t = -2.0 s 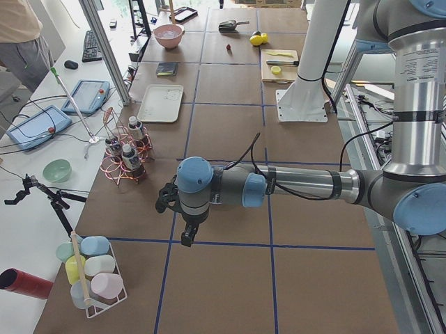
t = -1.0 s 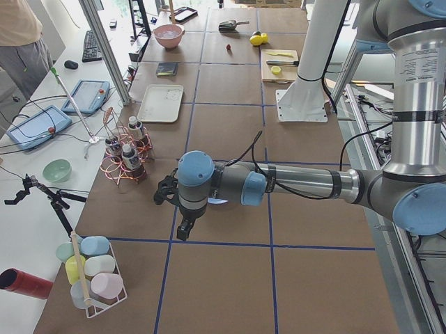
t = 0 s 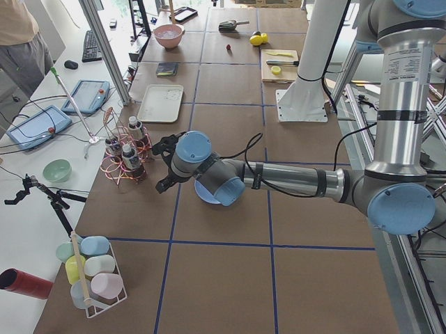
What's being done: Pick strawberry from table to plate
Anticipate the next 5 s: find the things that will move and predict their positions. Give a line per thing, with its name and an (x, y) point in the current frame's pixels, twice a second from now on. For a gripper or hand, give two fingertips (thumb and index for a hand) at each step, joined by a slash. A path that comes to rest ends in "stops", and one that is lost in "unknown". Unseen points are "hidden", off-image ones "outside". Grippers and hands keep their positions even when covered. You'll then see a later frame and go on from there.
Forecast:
blue plate: (216, 184) (216, 184) (216, 184) (216, 184) (216, 175) (215, 149) (214, 122) (215, 103) (220, 102) (225, 101) hidden
hand on the left: outside (28, 69)/(25, 74) (28, 68)/(25, 73) (28, 67)/(26, 72) (29, 66)/(27, 71) (30, 65)/(28, 70) (31, 64)/(29, 69) (32, 63)/(29, 68) (33, 63)/(30, 68) (34, 63)/(31, 68) (36, 54)/(33, 59)
robot's left gripper: (164, 189)/(185, 176) (186, 197)/(201, 182) (202, 210)/(208, 198) (211, 208)/(216, 196) (214, 207)/(217, 199) (214, 184)/(214, 184) (207, 139)/(207, 138) (215, 114)/(215, 114) (222, 115)/(223, 114) (220, 118)/(222, 111) (190, 132)/(200, 120)

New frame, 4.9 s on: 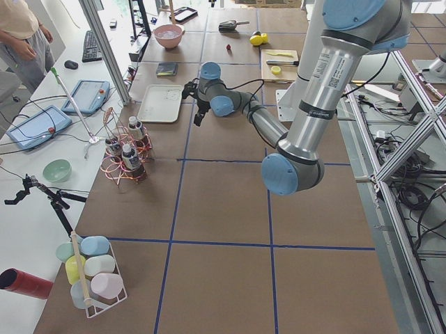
red strawberry: (229, 47) (229, 47) (229, 47) (229, 47) (229, 47) (229, 47) (228, 48) (218, 55) (221, 75) (224, 96) (225, 101)
hand on the left: (36, 54)/(33, 59) (37, 53)/(33, 58) (37, 58)/(33, 63) (35, 54)/(32, 59) (35, 51)/(32, 56) (44, 53)/(46, 58) (53, 55)/(58, 61) stops
hand on the right: (48, 40)/(51, 43) (48, 39)/(50, 42) (46, 38)/(48, 41) (42, 29)/(46, 32) (40, 21)/(45, 25) (50, 32)/(59, 34) (58, 41)/(72, 43) (57, 42)/(70, 44) (58, 43)/(70, 46) stops
robot's left gripper: (198, 127)/(205, 114) (171, 182)/(183, 165) (190, 226)/(199, 203) (205, 244)/(211, 220) stops
robot's right gripper: (212, 10)/(210, 5) (211, 14)/(208, 10) (212, 23)/(209, 18) (218, 36)/(216, 30) (225, 47)/(222, 42) (229, 52)/(226, 47) (228, 52)/(227, 50) (219, 57)/(218, 55) (215, 78)/(215, 75) (222, 99)/(222, 96) (224, 105)/(224, 100)

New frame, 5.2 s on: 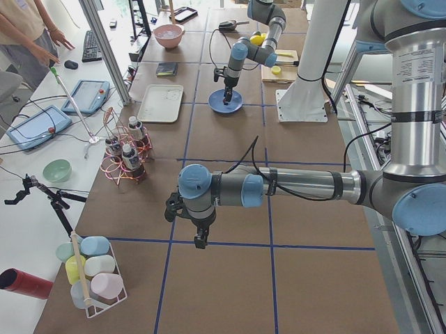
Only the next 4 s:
hand on the left: (53, 56)/(58, 63) (53, 59)/(58, 65) (54, 60)/(58, 66) (52, 62)/(55, 67) (48, 64)/(49, 69) (45, 66)/(43, 72) (43, 68)/(40, 74) (45, 70)/(43, 77) (46, 71)/(46, 80)
hand on the right: (59, 46)/(71, 49) (55, 39)/(61, 41) (52, 35)/(57, 37) (50, 34)/(57, 36) outside outside outside outside outside
robot's right gripper: (224, 105)/(223, 97) (210, 86)/(211, 78) (197, 49)/(195, 43) (206, 25)/(202, 20) (215, 14)/(213, 9) (217, 11)/(216, 6) stops

